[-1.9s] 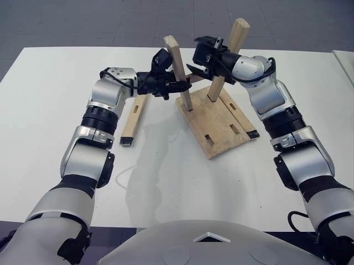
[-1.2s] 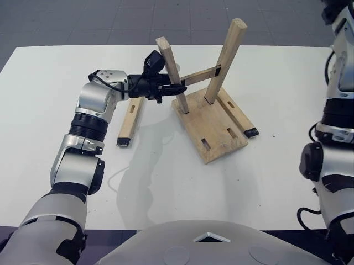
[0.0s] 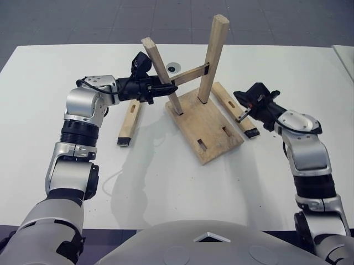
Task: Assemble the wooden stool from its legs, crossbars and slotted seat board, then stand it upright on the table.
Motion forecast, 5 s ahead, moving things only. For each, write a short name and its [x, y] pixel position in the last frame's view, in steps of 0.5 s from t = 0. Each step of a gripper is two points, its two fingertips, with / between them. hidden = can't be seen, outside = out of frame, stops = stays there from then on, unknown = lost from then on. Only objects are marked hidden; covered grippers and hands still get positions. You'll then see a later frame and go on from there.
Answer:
short wooden crossbar: hidden hidden hidden [93, 105] [90, 92] [122, 63] [153, 35] [180, 10] [189, 0] hidden [248, 85]
left gripper: [174, 79]/[178, 88] [154, 87]/[166, 100] [111, 107]/[124, 114] [84, 114]/[97, 116] [81, 99]/[92, 102] [110, 69]/[122, 77] [139, 39]/[152, 53] [162, 12]/[176, 33] [139, 1]/[164, 25] [71, 9]/[116, 17] [85, 44]/[111, 51]
right gripper: [233, 93]/[250, 91] [232, 110]/[249, 107] [233, 111]/[250, 108] [227, 104]/[241, 101] [212, 84]/[219, 79] [208, 54]/[217, 51] [205, 24]/[215, 23] [204, 0]/[215, 0] [213, 0]/[224, 0] outside [247, 72]/[263, 62]

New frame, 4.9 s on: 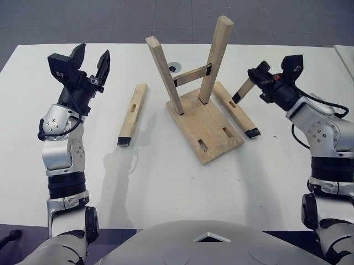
short wooden crossbar: [249, 84] [243, 89] [244, 91] [252, 91] [257, 91] [259, 91] [260, 93] [257, 93] [257, 93] [264, 89] [255, 72]
wooden stool leg: [235, 109] [235, 109] [238, 111] [247, 111] [249, 112] [250, 113] [251, 114] [250, 114] [250, 114] [255, 110] [246, 92]
left gripper: [85, 44]/[108, 50] [85, 45]/[122, 57] [87, 51]/[124, 63] [88, 53]/[124, 65] [88, 54]/[124, 66] [90, 56]/[125, 68] [92, 59]/[127, 70] [93, 68]/[128, 79] [96, 73]/[128, 83] [94, 71]/[127, 80] [106, 66]/[136, 73]
right gripper: [248, 71]/[264, 61] [242, 76]/[257, 67] [240, 81]/[253, 71] [278, 30]/[296, 26] outside outside [266, 30]/[310, 25] [284, 78]/[329, 86] [243, 128]/[275, 127] [250, 123]/[272, 124] [244, 109]/[261, 108]

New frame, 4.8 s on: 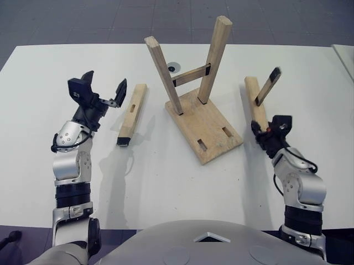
slotted wooden seat board: [204, 125] [204, 125] [204, 125] [204, 125] [204, 125] [204, 125] [204, 125] [203, 126] [201, 126] [198, 118] [193, 110]
wooden stool leg: [165, 76] [165, 76] [165, 76] [165, 76] [165, 76] [165, 76] [165, 76] [165, 75] [165, 73] [166, 62] [161, 53]
wooden stool leg: [215, 60] [215, 60] [215, 60] [215, 60] [215, 60] [215, 60] [215, 60] [216, 60] [218, 60] [219, 56] [212, 48]
short wooden crossbar: [192, 75] [192, 75] [192, 75] [192, 75] [192, 75] [192, 75] [192, 75] [192, 75] [192, 75] [193, 67] [187, 59]
short wooden crossbar: [268, 87] [237, 51] [206, 14] [193, 0] [184, 8] [177, 13] [187, 50] [198, 82] [206, 105] [212, 109] [210, 106]
wooden stool leg: [257, 107] [228, 68] [199, 29] [175, 27] [154, 42] [146, 47] [152, 76] [161, 100] [170, 115] [177, 110] [176, 110]
left gripper: [93, 71]/[126, 78] [125, 60]/[150, 64] [157, 49]/[175, 50] [171, 49]/[188, 49] [172, 45]/[187, 44] [168, 49]/[181, 48] [170, 79]/[182, 84] [174, 102]/[187, 112] [180, 118]/[192, 130] [187, 111]/[195, 127] [188, 108]/[193, 123]
right gripper: [253, 121]/[270, 121] [230, 91]/[248, 88] [207, 62]/[227, 54] [199, 70]/[213, 59] [191, 87]/[203, 75] [192, 92]/[197, 79] [216, 112]/[228, 98] [227, 124]/[244, 110] [227, 129]/[243, 114] [223, 127]/[242, 113] [220, 127]/[240, 114]

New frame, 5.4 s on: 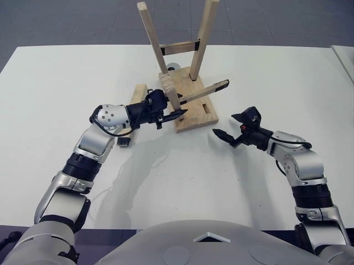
slotted wooden seat board: [188, 99] [188, 99] [188, 99] [188, 99] [188, 99] [188, 99] [188, 99] [188, 99] [188, 99] [187, 99] [179, 108]
wooden stool leg: [153, 40] [153, 40] [153, 40] [153, 40] [153, 40] [153, 40] [153, 40] [153, 40] [153, 40] [152, 40] [165, 45]
wooden stool leg: [204, 36] [202, 38] [202, 38] [202, 38] [202, 38] [202, 38] [202, 38] [202, 38] [202, 38] [202, 38] [211, 55]
short wooden crossbar: [180, 47] [179, 48] [179, 48] [179, 48] [179, 48] [179, 48] [179, 48] [179, 48] [179, 48] [178, 48] [187, 58]
short wooden crossbar: [204, 92] [204, 89] [204, 89] [204, 89] [204, 89] [204, 89] [204, 89] [204, 89] [204, 89] [203, 90] [172, 99]
wooden stool leg: [172, 96] [173, 93] [173, 93] [173, 93] [173, 93] [173, 93] [173, 93] [173, 93] [173, 93] [171, 93] [142, 90]
wooden stool leg: [132, 114] [132, 114] [133, 114] [121, 82] [116, 31] [171, 9] [215, 33] [223, 34] [256, 18] [266, 52] [227, 86]
left gripper: [183, 96]/[188, 110] [141, 91]/[158, 111] [116, 115]/[141, 122] [106, 103]/[127, 104] [103, 61]/[122, 63] [146, 33]/[167, 46] [167, 68]/[181, 91] [169, 68]/[176, 90] [134, 54]/[149, 71] [136, 81]/[158, 91] [136, 89]/[158, 95]
right gripper: [212, 129]/[231, 115] [212, 131]/[231, 117] [213, 130]/[233, 117] [224, 100]/[241, 92] [232, 52]/[245, 51] [200, 20]/[210, 19] [176, 44]/[179, 33] [187, 45]/[188, 34] [246, 0]/[256, 0] [246, 52]/[256, 49] [200, 100]/[209, 94]

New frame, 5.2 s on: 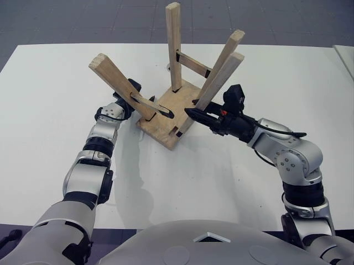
slotted wooden seat board: [174, 114] [174, 114] [174, 114] [174, 115] [175, 113] [180, 107] [183, 105] [184, 106] [184, 108] [185, 107] [192, 99]
wooden stool leg: [174, 47] [174, 47] [173, 48] [169, 48] [166, 47] [169, 42] [180, 40] [182, 42] [182, 45] [183, 46] [194, 36]
wooden stool leg: [218, 67] [218, 67] [218, 67] [216, 66] [214, 62] [216, 56] [225, 56] [226, 59] [224, 61] [224, 61] [236, 53]
short wooden crossbar: [194, 65] [194, 65] [193, 65] [190, 64] [189, 62] [191, 56] [201, 55] [203, 57] [201, 59] [203, 59] [213, 50]
short wooden crossbar: [152, 105] [153, 105] [155, 107] [157, 109] [158, 107] [164, 99] [172, 95] [173, 97] [172, 99] [173, 98] [180, 88]
wooden stool leg: [123, 88] [123, 88] [124, 90] [124, 93] [125, 92] [131, 85] [142, 83] [143, 83] [142, 84] [143, 82] [152, 70]
wooden stool leg: [211, 92] [202, 94] [199, 99] [202, 108] [200, 110] [198, 107] [202, 102] [201, 101] [198, 102] [198, 100] [207, 90]
left gripper: [132, 90]/[154, 96] [132, 90]/[155, 96] [132, 90]/[155, 96] [131, 91]/[155, 97] [125, 68]/[154, 72] [113, 11]/[157, 12] [146, 1]/[182, 39] [162, 17]/[187, 62] [169, 37]/[187, 78] [158, 42]/[181, 73] [78, 0]/[147, 0]
right gripper: [184, 109]/[192, 101] [177, 111]/[185, 102] [175, 115]/[182, 105] [176, 122]/[184, 110] [175, 123]/[184, 110] [177, 118]/[188, 105] [182, 115]/[193, 102] [183, 116]/[193, 102] [182, 117]/[191, 103] [182, 115]/[192, 102] [193, 110]/[205, 96]

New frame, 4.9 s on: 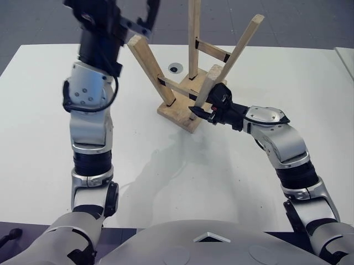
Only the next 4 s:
slotted wooden seat board: [192, 99] [193, 97] [183, 102] [176, 104] [176, 103] [176, 103] [176, 103] [177, 118] [177, 137]
wooden stool leg: [194, 36] [194, 34] [200, 43] [203, 47] [202, 46] [204, 46] [205, 46] [205, 61] [206, 81]
wooden stool leg: [235, 54] [237, 49] [226, 70] [218, 82] [218, 81] [217, 80] [218, 80] [220, 83] [222, 87]
short wooden crossbar: [213, 50] [213, 48] [209, 60] [205, 68] [205, 68] [206, 66] [206, 66] [208, 77] [210, 90]
short wooden crossbar: [179, 88] [183, 87] [156, 79] [140, 75] [139, 75] [139, 72] [140, 72] [139, 81] [137, 93]
wooden stool leg: [152, 70] [154, 68] [142, 58] [133, 53] [132, 53] [133, 50] [134, 50] [136, 65] [139, 84]
wooden stool leg: [206, 91] [211, 89] [165, 91] [136, 92] [135, 92] [136, 89] [136, 88] [132, 90] [127, 92]
left gripper: [88, 0]/[158, 0] [36, 0]/[106, 0] outside outside [113, 8]/[158, 21] outside [113, 49]/[124, 73] [117, 56]/[129, 72] [122, 64]/[135, 71]
right gripper: [189, 107]/[200, 94] [209, 121]/[225, 100] [186, 48]/[226, 38] [184, 11]/[232, 3] [209, 21]/[247, 7] [231, 3]/[261, 0] [225, 71]/[240, 48] [223, 80]/[234, 60] [223, 70]/[234, 60]

